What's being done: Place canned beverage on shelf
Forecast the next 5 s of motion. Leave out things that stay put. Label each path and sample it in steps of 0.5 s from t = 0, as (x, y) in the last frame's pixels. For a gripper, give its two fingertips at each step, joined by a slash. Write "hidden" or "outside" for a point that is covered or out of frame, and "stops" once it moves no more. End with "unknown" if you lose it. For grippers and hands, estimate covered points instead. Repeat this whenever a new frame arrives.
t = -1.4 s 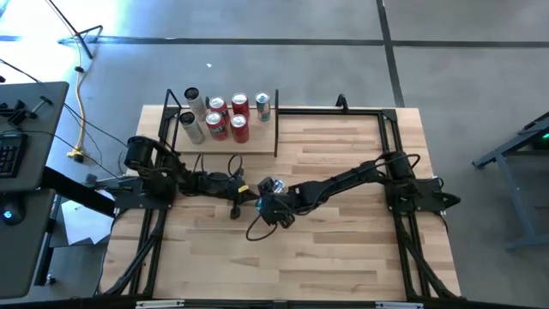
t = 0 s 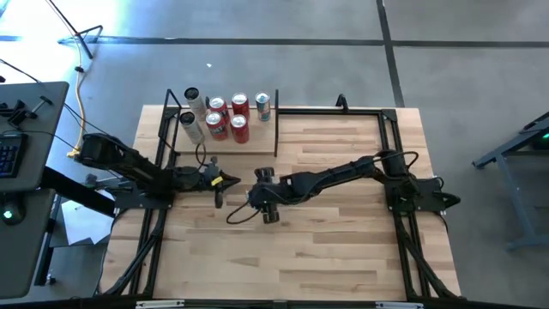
robot's left gripper: (241, 180)/(241, 180) (241, 178)/(241, 178) (241, 177)/(241, 177) (241, 177)/(241, 177) (244, 177)/(244, 177) (246, 176)/(246, 176) (246, 187)/(246, 187) (243, 193)/(243, 193) (229, 232)/(229, 232) (246, 212)/(246, 212) (256, 203)/(256, 203)
robot's right gripper: (256, 202)/(255, 190) (260, 179)/(267, 169) (253, 175)/(261, 167) (245, 180)/(257, 168) (244, 181)/(256, 169) (244, 182)/(257, 169) (241, 186)/(253, 172) (240, 184)/(252, 170) (238, 184)/(250, 169) (244, 175)/(254, 165) (277, 170)/(277, 170)

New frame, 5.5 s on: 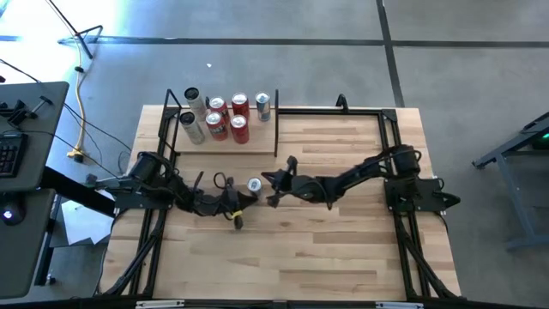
slim silver and blue can: (255, 189) (251, 184) (252, 184) (252, 184) (252, 184) (252, 184) (252, 183) (251, 183) (254, 165) (258, 136) (260, 125)
robot's left gripper: (258, 200)/(258, 200) (243, 185)/(243, 185) (239, 186)/(239, 186) stops
robot's right gripper: (262, 172)/(262, 172) (261, 179)/(261, 179) (266, 178)/(266, 178) (267, 180)/(268, 180) (261, 188)/(264, 173) (253, 184)/(255, 169) (251, 186)/(253, 171) (249, 188)/(250, 173) (247, 182)/(248, 170) (251, 132)/(256, 120) (255, 123)/(260, 112)

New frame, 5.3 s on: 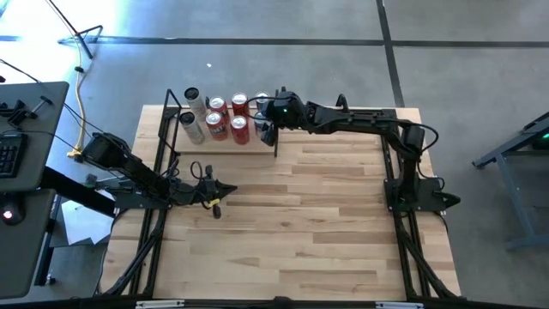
robot's left gripper: (237, 188)/(237, 188) (237, 188)/(237, 188) (237, 188)/(237, 188) (237, 189)/(237, 189) (237, 189)/(237, 189) (237, 189)/(237, 189) (237, 188)/(237, 188) (238, 191)/(238, 191) (236, 185)/(236, 185) (229, 177)/(229, 177) (222, 173)/(222, 173)
robot's right gripper: (256, 123)/(261, 112) (257, 122)/(262, 112) (256, 123)/(261, 113) (255, 124)/(262, 111) (255, 121)/(263, 109) (255, 120)/(263, 108) (254, 119)/(262, 106) (255, 119)/(258, 112) (275, 143)/(275, 142) (313, 157)/(313, 157) (336, 160)/(336, 160)

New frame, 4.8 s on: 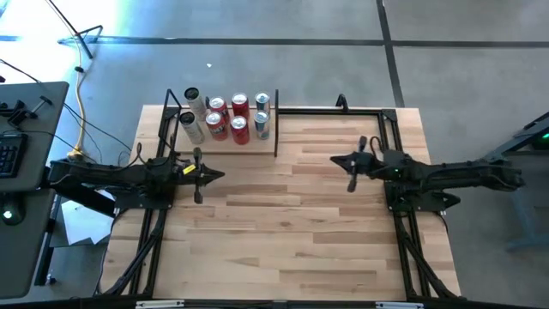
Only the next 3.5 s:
robot's left gripper: (225, 174)/(225, 174) (217, 165)/(217, 165) (215, 155)/(215, 155) stops
robot's right gripper: (329, 157)/(329, 157) (346, 154)/(346, 154) (352, 143)/(352, 143) stops

